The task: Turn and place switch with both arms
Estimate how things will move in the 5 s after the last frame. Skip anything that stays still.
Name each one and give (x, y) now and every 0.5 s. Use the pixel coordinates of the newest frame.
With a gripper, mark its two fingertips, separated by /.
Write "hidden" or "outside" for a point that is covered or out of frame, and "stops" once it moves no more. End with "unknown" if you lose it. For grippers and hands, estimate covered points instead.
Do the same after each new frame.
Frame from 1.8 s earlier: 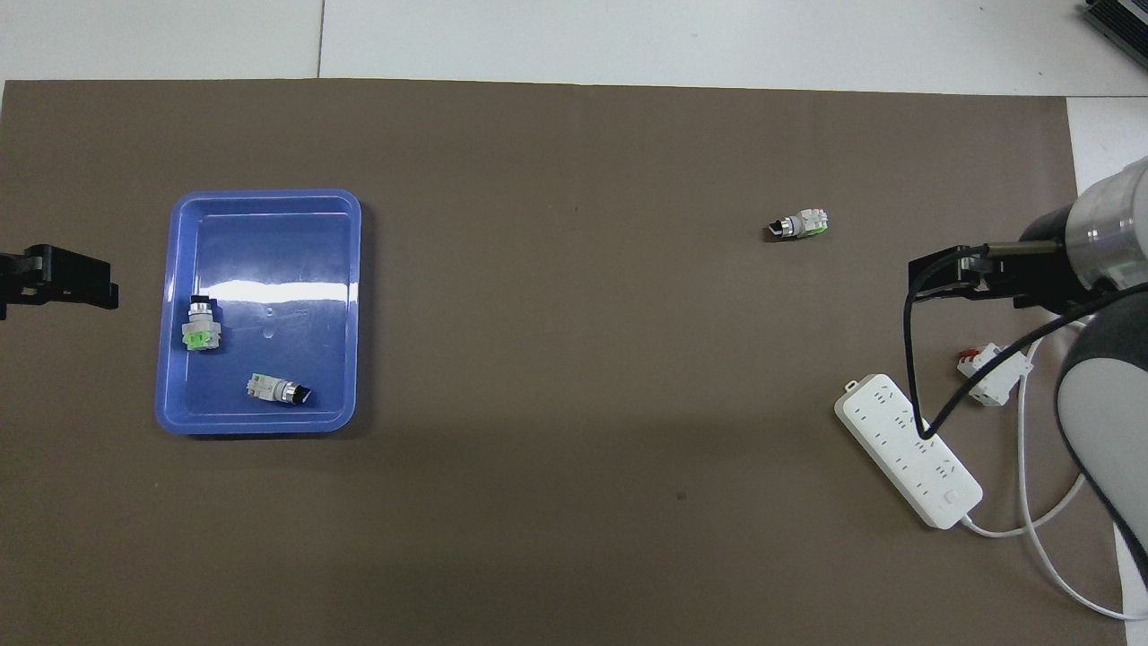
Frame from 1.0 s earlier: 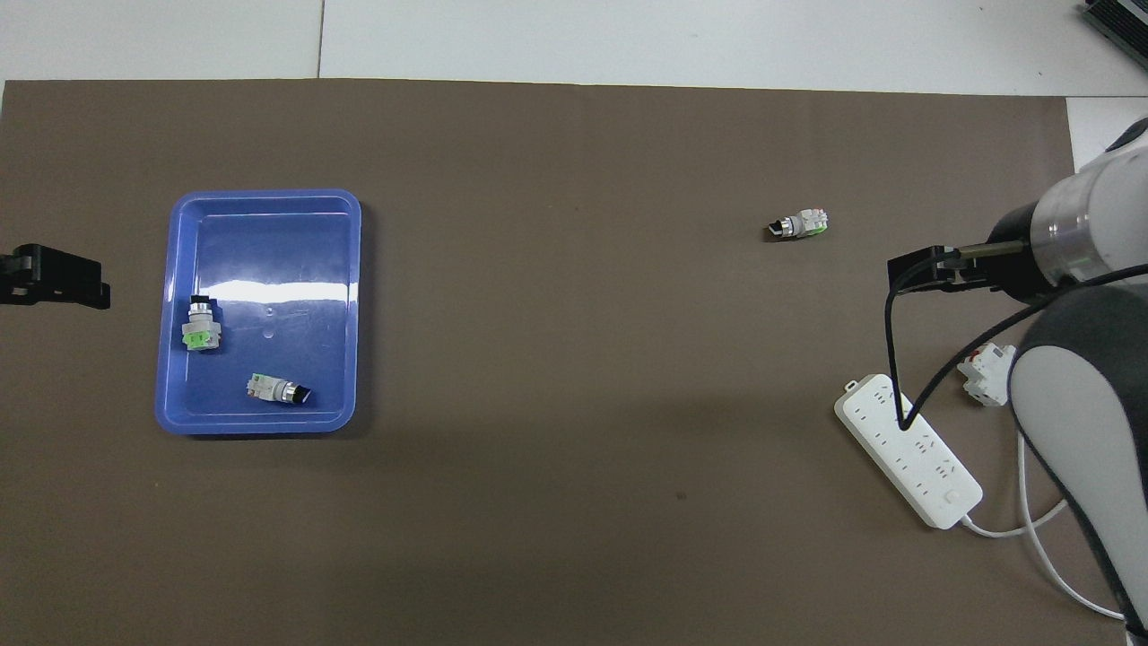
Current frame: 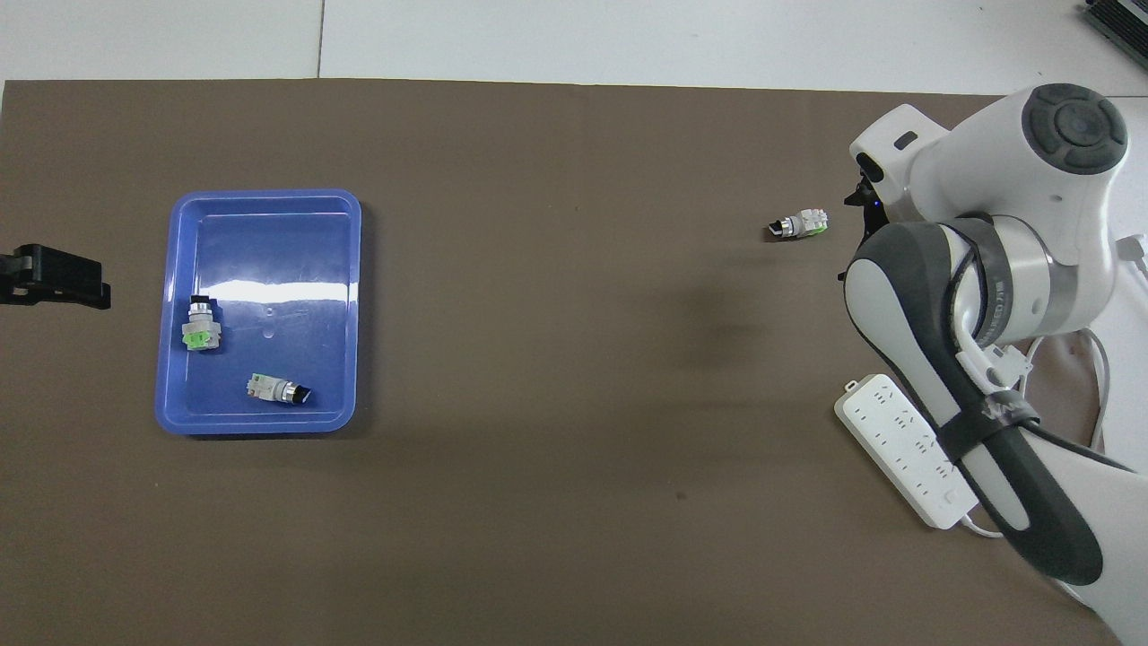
robot's left gripper: (98, 296)/outside (105, 298)/outside (112, 306)/(6, 316) (123, 307)/(18, 315) (132, 315)/(30, 324) (142, 319)/(42, 328) (141, 320)/(41, 329) (142, 301)/(42, 310) (183, 300)/(95, 312) (204, 313)/(122, 327) (254, 318)/(194, 333)
robot's right gripper: (852, 205)/(844, 274) (836, 207)/(848, 273) (812, 207)/(836, 266) (798, 207)/(825, 262) (794, 197)/(817, 253) (805, 197)/(819, 255) (809, 205)/(818, 261) (796, 205)/(804, 252) (795, 207)/(803, 254) (799, 215)/(803, 236) (761, 193)/(764, 217)

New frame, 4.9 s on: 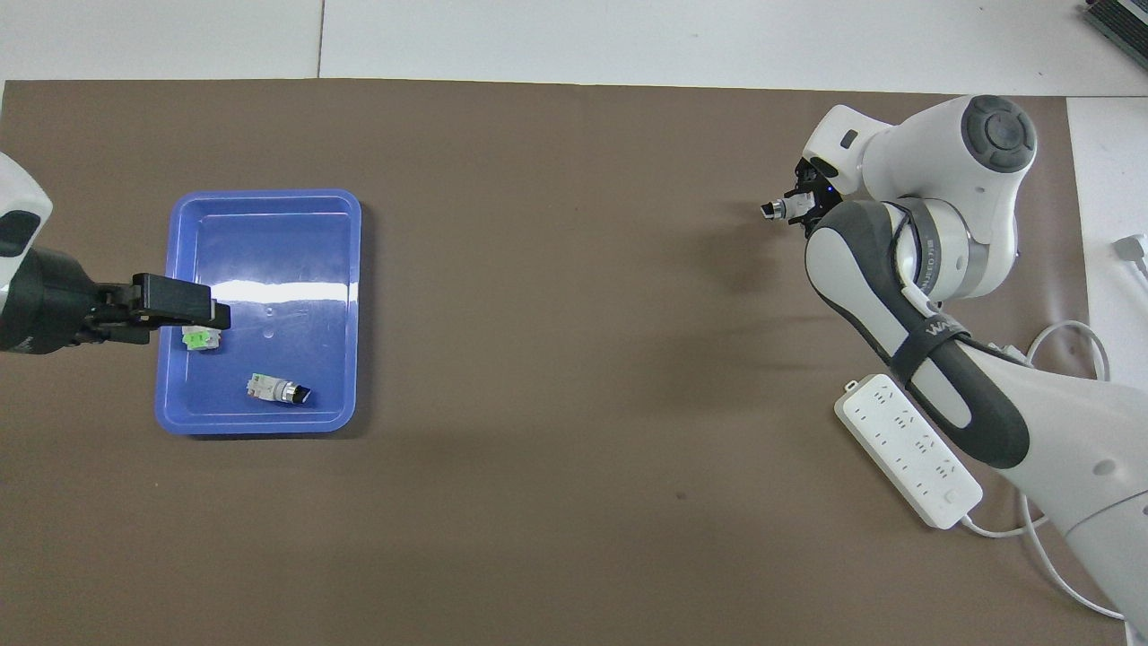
white and green switch with black knob: (789, 206) (741, 231) (709, 282) (683, 313) (655, 324) stops
robot's left gripper: (242, 317)/(176, 333) (343, 315)/(312, 329) (451, 313)/(432, 330) (537, 297)/(524, 320) (567, 300)/(561, 319) (596, 309)/(591, 330) (628, 316)/(624, 337) (625, 316)/(621, 332) (622, 312)/(619, 328) (632, 321)/(630, 329) (632, 321)/(630, 329)
robot's right gripper: (768, 191)/(772, 213) (741, 244)/(747, 269) (707, 294)/(714, 320) (665, 310)/(672, 338) (651, 313)/(658, 342) stops

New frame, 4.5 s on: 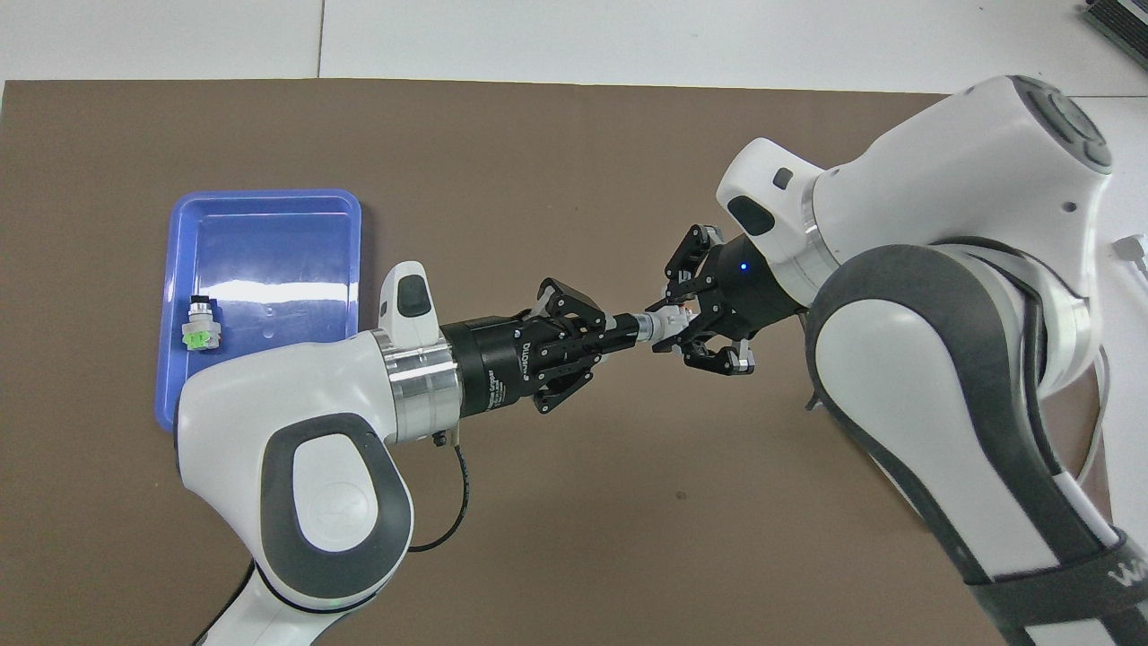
white and green switch with black knob: (655, 327) (655, 326) (655, 325) (655, 320) (659, 317) (660, 316) (661, 318) (663, 325) (666, 334) (646, 322) (567, 280)
robot's left gripper: (632, 321)/(630, 329) (632, 321)/(630, 329) (631, 324)/(627, 329) (631, 319)/(626, 323) (633, 317)/(628, 317) (634, 318)/(628, 316) (635, 320)/(629, 317) (638, 325)/(632, 321) (650, 336)/(644, 332) (620, 328)/(614, 325) (551, 281)/(545, 280)
robot's right gripper: (655, 315)/(661, 344) (655, 314)/(661, 344) (654, 315)/(660, 344) (654, 309)/(659, 339) (657, 304)/(662, 334) (659, 304)/(663, 334) (660, 305)/(665, 336) (663, 307)/(668, 339) (667, 270)/(679, 357) (675, 266)/(685, 354) (752, 244)/(734, 323)

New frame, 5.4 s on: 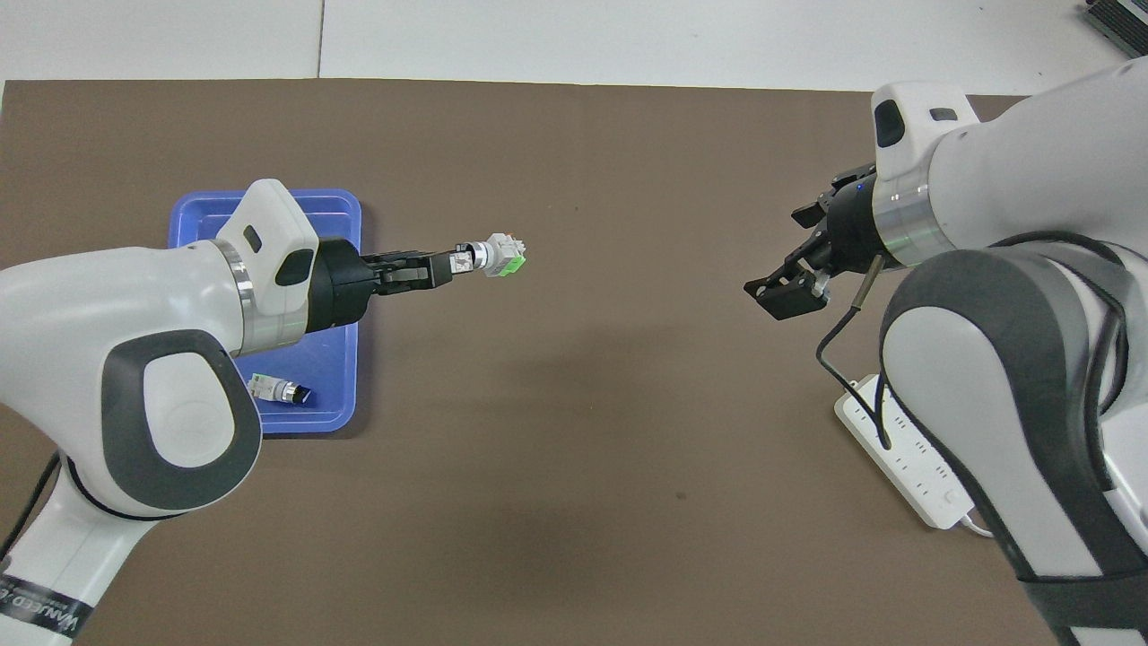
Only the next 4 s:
white and green switch with black knob: (491, 257) (429, 270) (334, 290) (254, 331) (235, 359) (254, 357) (298, 372) stops
robot's left gripper: (468, 257)/(462, 257) (417, 263)/(410, 264) (306, 289)/(298, 289) (222, 324)/(214, 324) (222, 357)/(214, 358) (215, 328)/(180, 334) (202, 290)/(139, 299) (153, 289)/(60, 297) (128, 295)/(28, 303)
robot's right gripper: (796, 222)/(754, 289) (842, 215)/(777, 253) (873, 215)/(797, 236) (982, 226)/(896, 231) (1072, 265)/(978, 257) (1059, 286)/(960, 274) (1043, 294)/(945, 284) (1024, 295)/(926, 287) (1025, 304)/(927, 296)

